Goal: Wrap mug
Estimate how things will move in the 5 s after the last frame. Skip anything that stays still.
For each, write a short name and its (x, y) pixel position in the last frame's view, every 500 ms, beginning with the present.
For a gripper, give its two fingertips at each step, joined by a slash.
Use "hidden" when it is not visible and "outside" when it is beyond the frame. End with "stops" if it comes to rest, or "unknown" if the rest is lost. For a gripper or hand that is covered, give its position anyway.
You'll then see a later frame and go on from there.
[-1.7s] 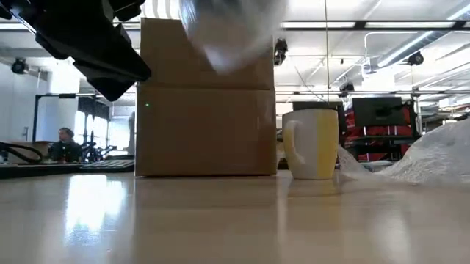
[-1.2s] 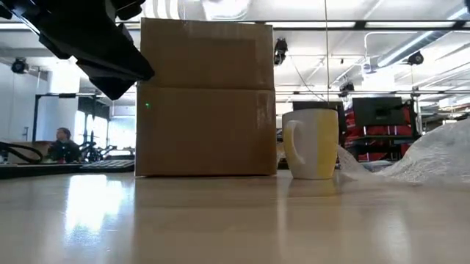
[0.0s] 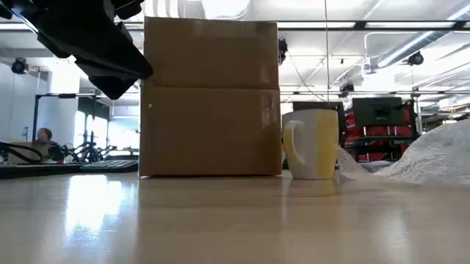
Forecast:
bubble wrap sheet: (430, 158) (417, 151) (404, 144) (378, 138) (332, 133) (318, 130) (317, 128) (318, 128) (317, 131) (301, 136) (301, 150)
left gripper: (151, 72)/(145, 76) (153, 69)/(146, 73) (155, 66)/(148, 71) (163, 49)/(156, 54) (180, 11)/(173, 15) (178, 126)/(169, 123) (190, 150)/(182, 146) (216, 89)/(210, 89) (235, 42)/(229, 45) (187, 39)/(181, 42) (156, 70)/(150, 70)
right gripper: outside outside outside (371, 110)/(378, 114) outside (389, 139)/(402, 141) (380, 132)/(399, 138) (366, 119)/(394, 134) (356, 111)/(397, 147) outside outside

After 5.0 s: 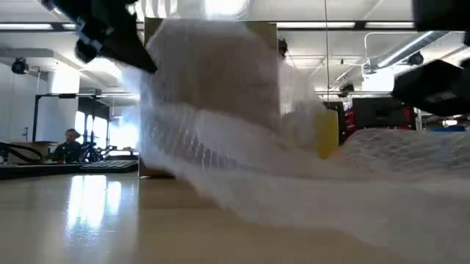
yellow and white mug: (311, 144) (311, 144) (311, 144) (311, 144) (311, 144) (311, 144) (310, 136) (307, 118) (271, 100) (236, 107) (235, 122)
bubble wrap sheet: (301, 150) (289, 163) (268, 164) (246, 164) (234, 172) (233, 192) (235, 205) stops
left gripper: (156, 70)/(150, 70) (174, 20)/(167, 24) (136, 100)/(135, 98) (102, 144)/(100, 141) (93, 131)/(85, 130) (78, 162)/(76, 157) (67, 164)/(70, 159) (62, 167)/(66, 162) (61, 169)/(65, 164) (63, 166)/(67, 161) (64, 164)/(68, 159)
right gripper: outside (439, 131)/(452, 133) outside outside (448, 177)/(456, 178) (409, 141)/(415, 133) (325, 63)/(330, 48) (317, 87)/(321, 78) (286, 80)/(280, 70) (252, 75)/(242, 62) (266, 56)/(254, 34)

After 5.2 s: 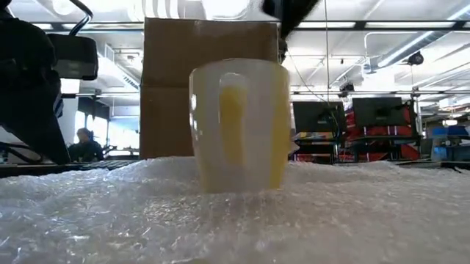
yellow and white mug: (240, 125) (241, 125) (242, 125) (242, 126) (242, 129) (247, 129) (258, 129) (260, 128) (264, 128) (269, 128) (270, 129)
bubble wrap sheet: (235, 207) (235, 207) (246, 198) (250, 187) (224, 172) (226, 171) (231, 170) (237, 168) (247, 165) (252, 163) (245, 166)
left gripper: (64, 164)/(68, 159) (64, 164)/(68, 159) (64, 160)/(69, 155) (76, 142)/(78, 138) (141, 78)/(134, 78) (215, 57)/(208, 62) (229, 55)/(221, 63) (229, 51)/(221, 60) (233, 39)/(226, 47) (243, 34)/(236, 38) (242, 50)/(235, 55)
right gripper: (282, 40)/(268, 13) outside outside (377, 54)/(369, 46) (271, 51)/(263, 43) (268, 54)/(259, 44) (287, 42)/(275, 31) (309, 51)/(297, 37) (289, 62)/(278, 50) (298, 69)/(287, 59) (300, 63)/(289, 55)

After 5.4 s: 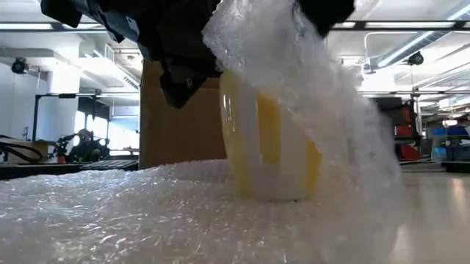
yellow and white mug: (272, 129) (280, 129) (293, 129) (304, 129) (303, 129) (303, 129) (304, 129) (306, 129) stops
bubble wrap sheet: (239, 169) (240, 167) (255, 164) (266, 161) (259, 158) (251, 156) (244, 152) (237, 148) (231, 143) (234, 143) (229, 142)
left gripper: (241, 63)/(234, 69) (246, 63)/(239, 69) (255, 64)/(248, 69) (263, 65)/(256, 70) (266, 65)/(258, 70) (269, 65)/(260, 71) (271, 64)/(262, 71) (273, 62)/(264, 69) (275, 60)/(266, 67) (262, 39)/(253, 44) (222, 55)/(213, 59)
right gripper: (301, 59)/(290, 51) (313, 57)/(301, 49) (315, 54)/(303, 46) (314, 53)/(303, 44) (308, 59)/(297, 51) (301, 66)/(290, 58) (299, 69)/(286, 62) (304, 68)/(284, 60) (308, 66)/(283, 59) (320, 32)/(301, 25) (333, 45)/(320, 36)

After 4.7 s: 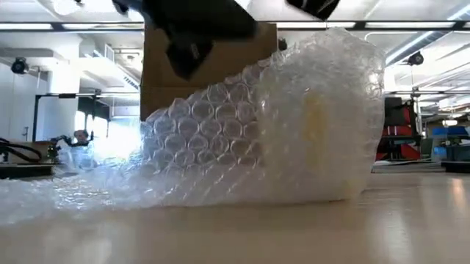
yellow and white mug: (310, 129) (306, 129) (303, 129) (285, 128) (278, 130) (279, 130) (281, 130) (284, 130) (286, 131) (288, 131) (292, 131)
bubble wrap sheet: (235, 143) (224, 141) (214, 140) (184, 110) (209, 114) (209, 110) (208, 106) (206, 103) (210, 105) (213, 105) (219, 104)
left gripper: (256, 31)/(248, 35) (198, 71)/(189, 76) (141, 112)/(130, 116) (189, 45)/(181, 50) (234, 62)/(224, 66) (243, 51)/(233, 53) (195, 56)/(186, 55) (151, 63)/(142, 59) (201, 57)/(187, 57) (234, 65)/(217, 70) (242, 62)/(228, 69)
right gripper: (325, 18)/(308, 11) (339, 63)/(328, 52) (354, 107)/(348, 94) (338, 119)/(332, 109) (335, 132)/(330, 117) (317, 77)/(306, 66) (316, 68)/(304, 57) (319, 72)/(308, 61) (319, 66)/(308, 57) (305, 43)/(294, 35) (312, 50)/(301, 43)

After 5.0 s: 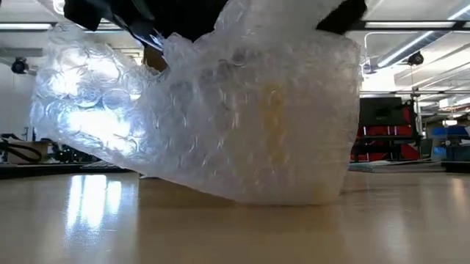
yellow and white mug: (292, 131) (294, 130) (295, 130) (294, 130) (292, 129) (291, 129) (292, 129) (294, 129) (294, 129) (297, 129) (302, 129)
bubble wrap sheet: (219, 104) (242, 99) (262, 95) (270, 97) (282, 105) (293, 112) (297, 114) (299, 113) (303, 109) (302, 110) (315, 107)
left gripper: (242, 62)/(228, 69) (220, 68)/(201, 75) (206, 66)/(183, 82) (226, 37)/(201, 89) (239, 45)/(220, 78) (251, 53)/(240, 67) (264, 48)/(255, 56) (274, 44)/(265, 52) (271, 57)/(261, 64) (273, 55)/(264, 62) (280, 53)/(271, 60)
right gripper: (312, 50)/(301, 43) (312, 53)/(300, 45) (309, 52)/(296, 45) (298, 41)/(284, 33) (303, 42)/(289, 36) (307, 44)/(295, 38) (304, 48)/(290, 42) (300, 51)/(286, 45) (304, 53)/(292, 47) (312, 59)/(297, 52) (310, 59)/(296, 51)

